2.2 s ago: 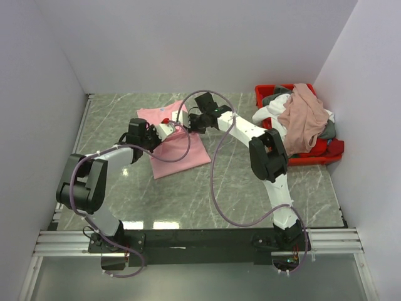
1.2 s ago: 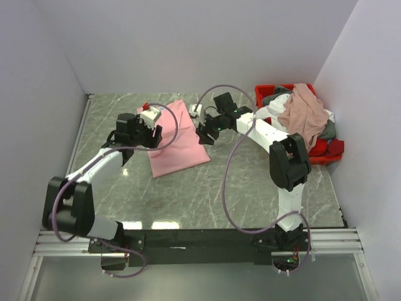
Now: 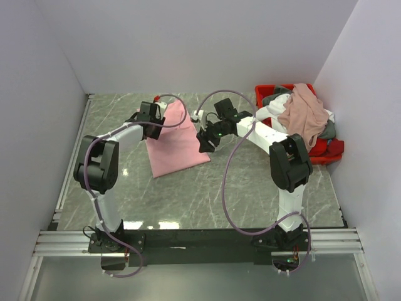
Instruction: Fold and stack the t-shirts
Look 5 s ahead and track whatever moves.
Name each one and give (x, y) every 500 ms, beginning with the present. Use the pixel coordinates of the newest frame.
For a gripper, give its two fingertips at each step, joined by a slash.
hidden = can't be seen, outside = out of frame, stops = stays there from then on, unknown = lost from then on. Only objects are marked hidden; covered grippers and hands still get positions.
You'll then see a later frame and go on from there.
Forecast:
pink t-shirt: (173, 139) (173, 139) (173, 139) (172, 137) (171, 136) (173, 139) (180, 145) (189, 151) (187, 131) (187, 126) (189, 141)
robot's left gripper: (148, 131)/(156, 134) (146, 131)/(158, 141) (161, 166)/(164, 178) (158, 166)/(160, 173) (158, 170)/(158, 170) (160, 171)/(160, 171) (173, 195)/(173, 195) (166, 170)/(166, 170) (165, 137)/(165, 137) (168, 133)/(168, 133) (175, 178)/(175, 178)
robot's right gripper: (199, 152)/(202, 142) (213, 167)/(210, 153) (209, 161)/(204, 146) (206, 165)/(200, 151) (200, 158)/(200, 158) (202, 159)/(202, 159) (219, 182)/(219, 182) (210, 157)/(210, 157) (206, 126)/(206, 126) (208, 128)/(208, 128) (221, 164)/(221, 164)

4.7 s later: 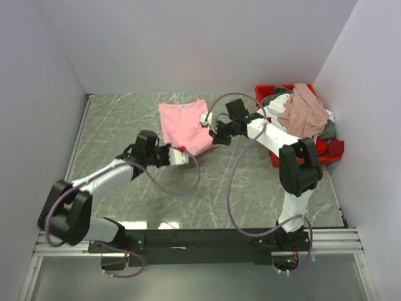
pink t-shirt: (187, 129) (191, 147) (194, 150) (197, 153) (197, 153) (197, 153) (196, 154) (199, 159) (199, 139) (199, 134) (197, 132)
robot's left gripper: (174, 155)/(174, 155) (177, 182)/(177, 184) (174, 152)/(183, 173) (171, 182)/(173, 201) (177, 180)/(178, 190) (177, 186)/(177, 186) (178, 189)/(178, 189) (178, 190)/(178, 190) (177, 132)/(177, 132) (177, 124)/(177, 124) (173, 121)/(173, 121)
robot's right gripper: (213, 143)/(213, 143) (225, 178)/(225, 178) (233, 176)/(232, 162) (230, 182)/(228, 166) (230, 183)/(227, 168) (231, 189)/(227, 174) (224, 178)/(224, 178) (226, 183)/(226, 183) (216, 124)/(216, 124) (216, 118)/(216, 118) (213, 114)/(213, 114)

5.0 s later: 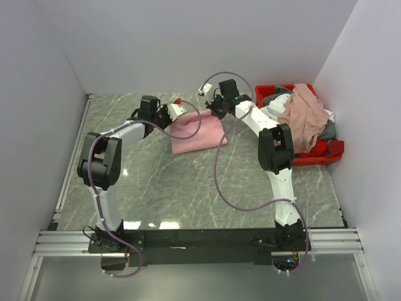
pink t-shirt: (197, 132) (197, 132) (197, 132) (197, 132) (197, 132) (176, 130) (133, 122) (118, 120) stops
robot's left gripper: (173, 121)/(173, 121) (160, 109)/(174, 120) (146, 109)/(162, 105) (164, 147)/(178, 138) (170, 137)/(170, 137) (148, 134)/(148, 134) (104, 125)/(104, 125) (86, 127)/(92, 124) (74, 97)/(89, 84) (117, 122)/(137, 122) (115, 147)/(136, 147)
robot's right gripper: (213, 114)/(213, 114) (214, 114)/(223, 106) (214, 124)/(223, 118) (217, 138)/(225, 132) (220, 141)/(227, 135) (220, 143)/(228, 136) (221, 144)/(228, 137) (221, 145)/(228, 137) (227, 145)/(235, 136) (251, 128)/(270, 122) (270, 130)/(292, 131)

